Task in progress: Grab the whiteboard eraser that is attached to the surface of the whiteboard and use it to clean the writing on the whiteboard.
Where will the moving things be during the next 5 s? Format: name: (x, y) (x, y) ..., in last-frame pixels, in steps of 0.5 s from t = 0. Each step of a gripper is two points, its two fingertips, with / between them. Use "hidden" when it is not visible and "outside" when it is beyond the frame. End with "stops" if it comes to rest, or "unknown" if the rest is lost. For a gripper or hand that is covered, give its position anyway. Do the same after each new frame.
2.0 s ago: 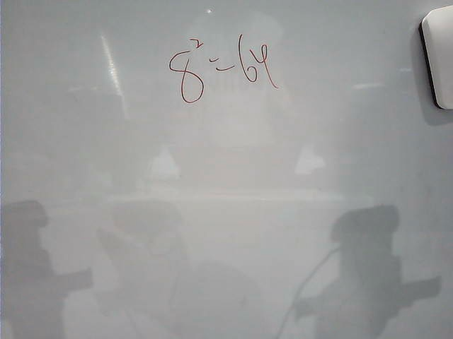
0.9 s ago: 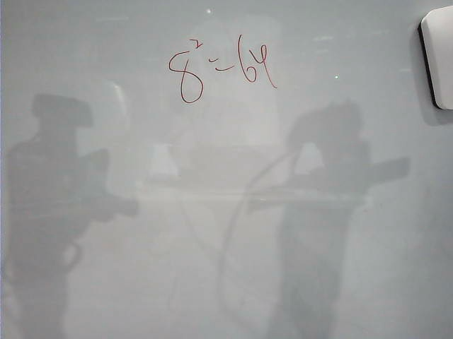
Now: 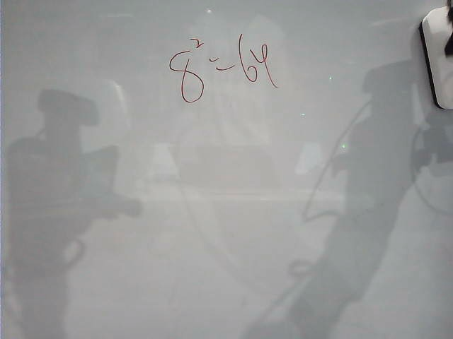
white whiteboard eraser: (446, 57) (446, 58) (433, 54) (383, 43) (286, 29) (286, 35) (289, 46) (261, 55) (192, 59) (182, 72) (245, 50)
robot's right gripper: outside (448, 57)/outside (437, 67)/outside (365, 31)/(400, 14) (269, 37)/(298, 15) (282, 52)/(317, 35) (284, 55)/(321, 49) (260, 77)/(296, 73) (172, 72)/(208, 73) (159, 92)/(197, 88) (237, 61)/(273, 50)

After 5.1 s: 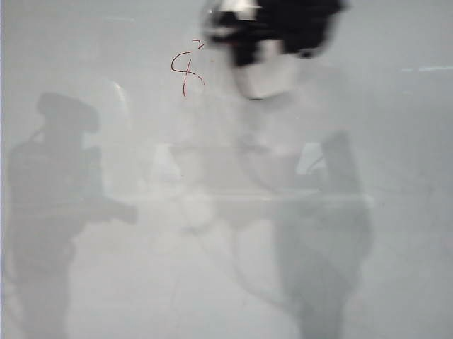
white whiteboard eraser: (256, 45) (220, 60) (178, 63) (159, 57) (192, 78) (198, 104) (187, 98) (176, 92) (195, 74) (209, 45) (196, 61)
robot's right gripper: (255, 60)/(291, 49) (247, 74)/(283, 66) (123, 77)/(162, 74) (162, 52)/(200, 46) (190, 77)/(213, 53) (209, 119)/(221, 87) (222, 64)/(227, 27) (189, 100)/(191, 64) (226, 67)/(227, 31) (204, 105)/(204, 70) (224, 33)/outside

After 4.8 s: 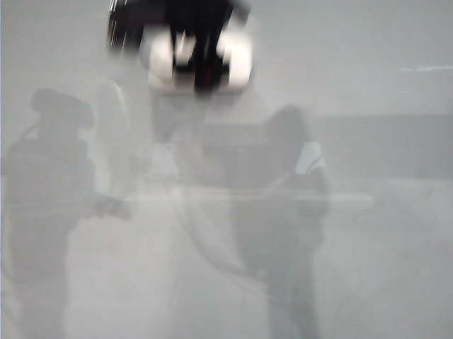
white whiteboard eraser: (201, 62) (184, 55) (153, 4) (160, 98) (168, 51) hidden hidden (449, 41) (443, 42) stops
robot's right gripper: (211, 82)/(213, 45) (193, 93)/(194, 56) (169, 16)/outside (175, 154)/(177, 121) (204, 43)/(218, 12) outside outside (452, 35)/outside (437, 45)/outside (427, 49)/outside outside

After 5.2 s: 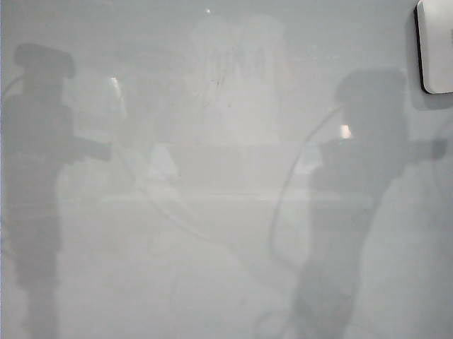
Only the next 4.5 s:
robot's left gripper: outside outside (6, 35)/(6, 35) outside outside outside outside outside outside outside

